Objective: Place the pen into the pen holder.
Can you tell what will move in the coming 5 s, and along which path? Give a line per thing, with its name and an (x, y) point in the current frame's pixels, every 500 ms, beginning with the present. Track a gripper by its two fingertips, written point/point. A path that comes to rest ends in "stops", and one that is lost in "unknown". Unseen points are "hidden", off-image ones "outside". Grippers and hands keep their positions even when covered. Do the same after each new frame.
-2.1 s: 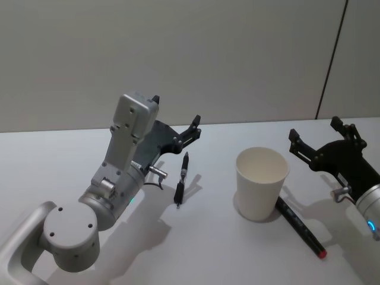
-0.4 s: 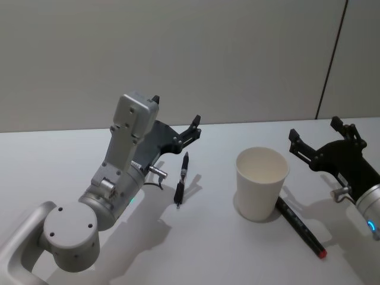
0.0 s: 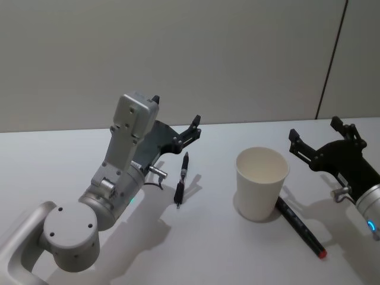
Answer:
robot's right gripper: (292, 132)/(332, 119) (292, 132)/(332, 119) (292, 132)/(332, 119) (292, 132)/(332, 119) (291, 130)/(332, 116) (294, 121)/(333, 102) (305, 134)/(341, 115) (302, 164)/(337, 145) (286, 186)/(320, 166) (276, 197)/(310, 177) (273, 205)/(307, 185)

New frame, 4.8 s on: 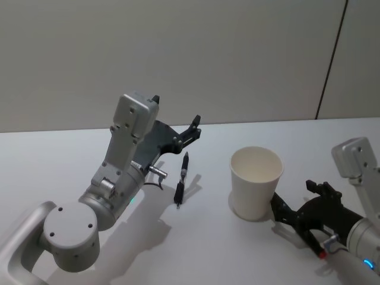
robot's right gripper: (273, 203)/(307, 183) (277, 204)/(311, 186) (284, 204)/(319, 188) (281, 208)/(315, 193) (278, 209)/(312, 194) (281, 211)/(315, 196) (283, 212)/(317, 198) (285, 213)/(317, 200) (286, 213)/(316, 200) (288, 212)/(315, 201) (289, 212)/(313, 202)

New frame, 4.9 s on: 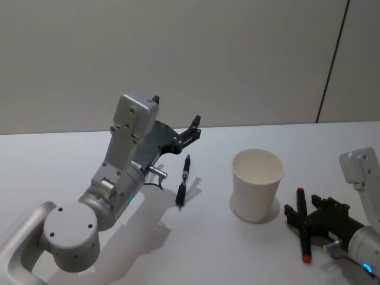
black marker with red ends: (303, 225) (305, 225) (307, 225) (310, 224) (313, 224) (316, 223) (316, 223) (319, 219) (325, 176) (337, 126) (339, 88)
robot's right gripper: (289, 212)/(313, 202) (291, 211)/(312, 202) (293, 211)/(310, 203) (295, 210)/(308, 204) (297, 210)/(307, 205) (299, 209)/(306, 206) (299, 209)/(306, 206) (301, 203)/(308, 200) (310, 162)/(317, 158) (320, 112)/(329, 109) (333, 62)/(343, 59)

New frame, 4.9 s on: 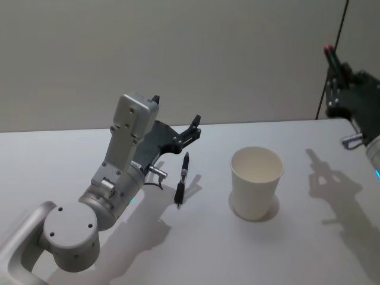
black marker with red ends: (346, 86) (313, 95) (280, 103) (259, 109) (253, 115) (252, 121) (253, 124) (252, 125) (252, 126) (251, 125) (248, 130)
robot's right gripper: (331, 71)/(341, 68) (314, 65)/(324, 61) (262, 91)/(271, 86) (243, 97)/(251, 92) (239, 103)/(248, 98) (239, 108)/(248, 104) (240, 111)/(249, 107) (239, 111)/(248, 108) (239, 112)/(248, 108) (237, 111)/(246, 107) (233, 117)/(242, 113)

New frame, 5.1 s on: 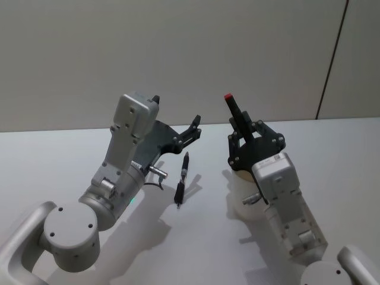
black marker with red ends: (248, 131) (247, 137) (262, 165) (245, 173) (249, 171) (253, 168) (256, 166) stops
robot's left gripper: (158, 100)/(196, 119) (158, 100)/(196, 119) (158, 100)/(196, 119) (158, 100)/(196, 119) (158, 100)/(196, 119) (158, 100)/(196, 119) (158, 100)/(196, 119) (158, 100)/(196, 119) (158, 100)/(196, 119) (159, 106)/(196, 124) (168, 117)/(205, 134)
robot's right gripper: (234, 118)/(242, 114) (234, 121)/(243, 116) (223, 125)/(253, 110) (219, 123)/(263, 101) (263, 76)/(314, 55) (305, 36)/(360, 16) (305, 51)/(357, 33) (294, 116)/(336, 102) (292, 132)/(332, 119) stops

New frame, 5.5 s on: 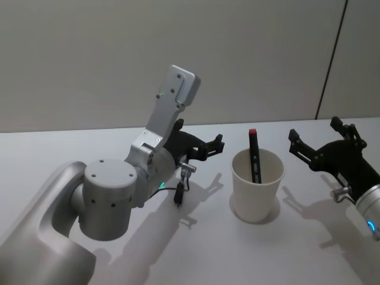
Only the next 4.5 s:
robot's left gripper: (181, 124)/(217, 140) (171, 127)/(208, 141) (157, 145)/(194, 157) (163, 157)/(198, 169) (167, 169)/(201, 181) (167, 173)/(201, 186) (168, 175)/(200, 186) (169, 176)/(198, 186) (170, 177)/(196, 186) (171, 177)/(195, 185)

